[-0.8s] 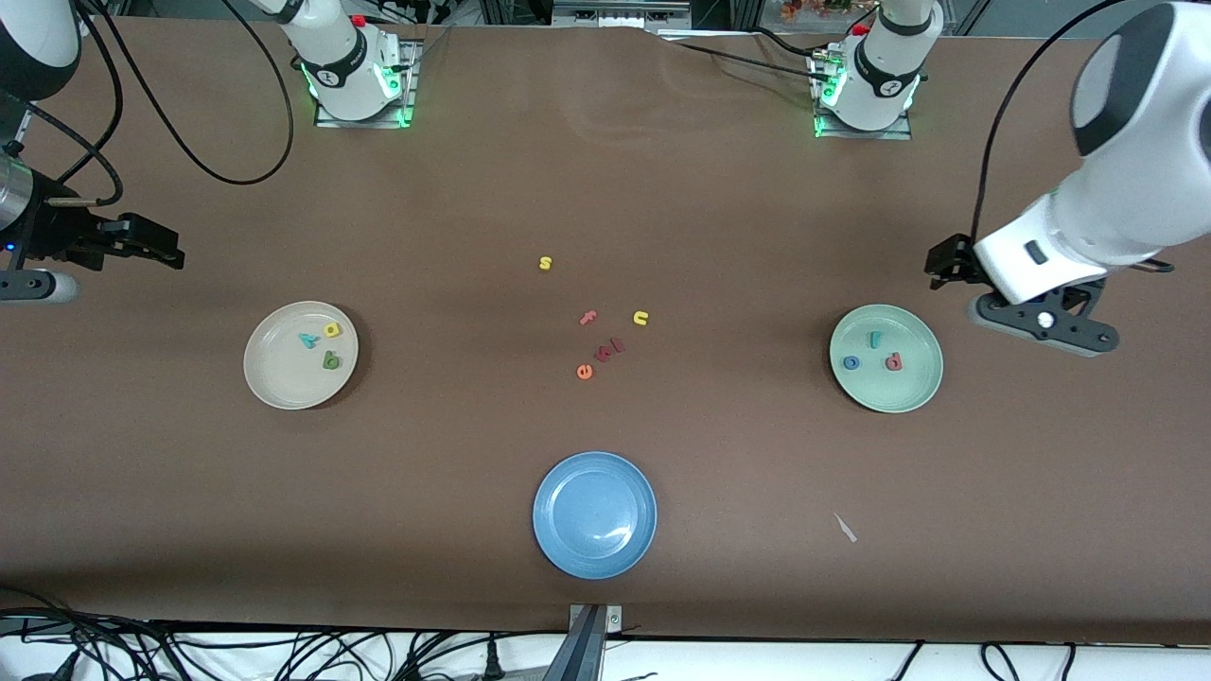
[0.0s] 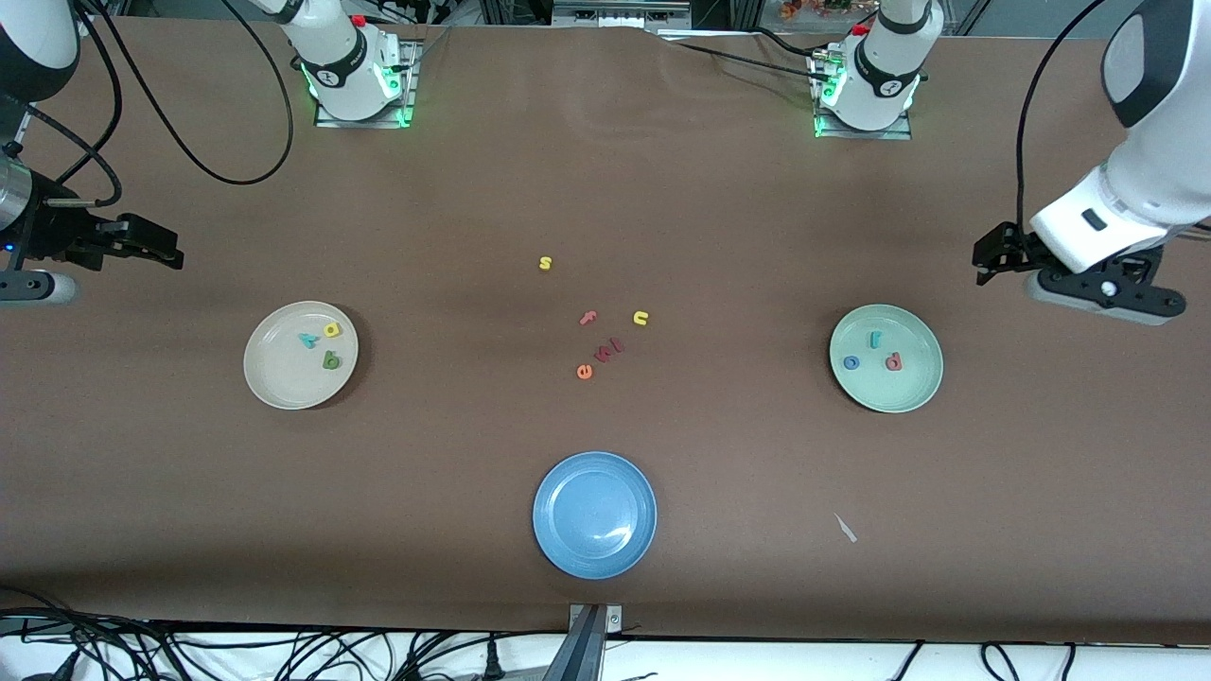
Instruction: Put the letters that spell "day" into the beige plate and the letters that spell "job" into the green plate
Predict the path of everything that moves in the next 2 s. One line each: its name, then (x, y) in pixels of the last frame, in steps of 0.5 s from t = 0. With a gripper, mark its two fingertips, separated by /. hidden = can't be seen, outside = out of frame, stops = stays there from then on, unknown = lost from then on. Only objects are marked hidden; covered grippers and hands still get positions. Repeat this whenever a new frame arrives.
robot's left gripper: (982, 278)/(1057, 295) (991, 251)/(1064, 266) (1007, 262)/(1082, 268) (1007, 263)/(1081, 269) unknown

